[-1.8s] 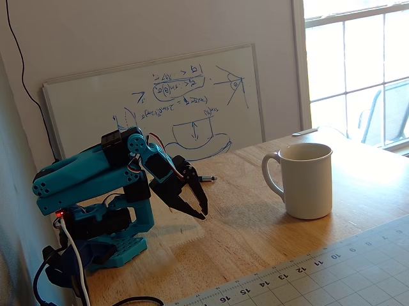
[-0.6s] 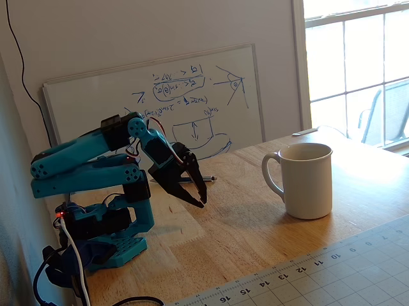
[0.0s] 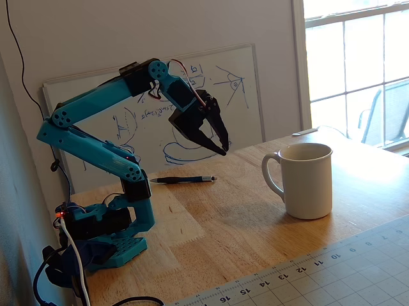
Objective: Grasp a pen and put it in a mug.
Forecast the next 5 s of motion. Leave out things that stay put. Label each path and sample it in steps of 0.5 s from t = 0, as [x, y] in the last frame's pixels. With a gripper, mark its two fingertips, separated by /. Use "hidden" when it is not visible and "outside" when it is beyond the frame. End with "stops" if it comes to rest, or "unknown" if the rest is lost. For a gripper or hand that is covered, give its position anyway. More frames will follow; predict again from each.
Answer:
dark pen with silver trim: [183, 180] [183, 180] [183, 180] [183, 180] [183, 180] [183, 180] [183, 180] [183, 180] [183, 180] [183, 168] [191, 143]
gripper: [228, 154]/[228, 153] [221, 135]/[221, 135] [202, 139]/[202, 139] [194, 154]/[196, 157] [192, 152]/[193, 163] [195, 164]/[194, 174] [194, 177]/[193, 186] [195, 178]/[193, 187] [194, 179]/[194, 182] [194, 179]/[194, 182] [197, 138]/[198, 141]

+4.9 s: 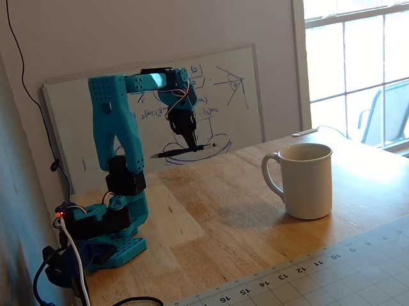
dark pen with silver trim: [183, 151] [220, 112] [253, 82] [285, 54] [297, 85] [316, 115] [316, 145] [311, 162] [310, 170] stops
gripper: [195, 147]/[195, 150] [222, 101]/[226, 103] [277, 36]/[281, 36] [287, 38]/[290, 39] [300, 70]/[303, 71] [323, 98]/[326, 99] [326, 134]/[329, 136] [321, 122]/[331, 128] [294, 77]/[307, 70] [257, 99]/[264, 87] [220, 142]/[225, 136]

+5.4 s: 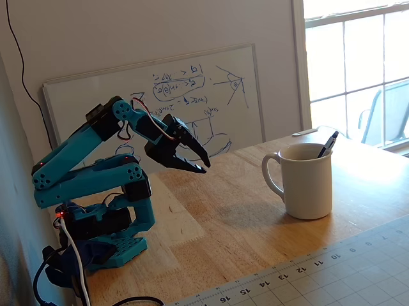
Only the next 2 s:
gripper: [208, 171]/[210, 169] [197, 192]/[199, 190] [202, 209]/[204, 207] stops

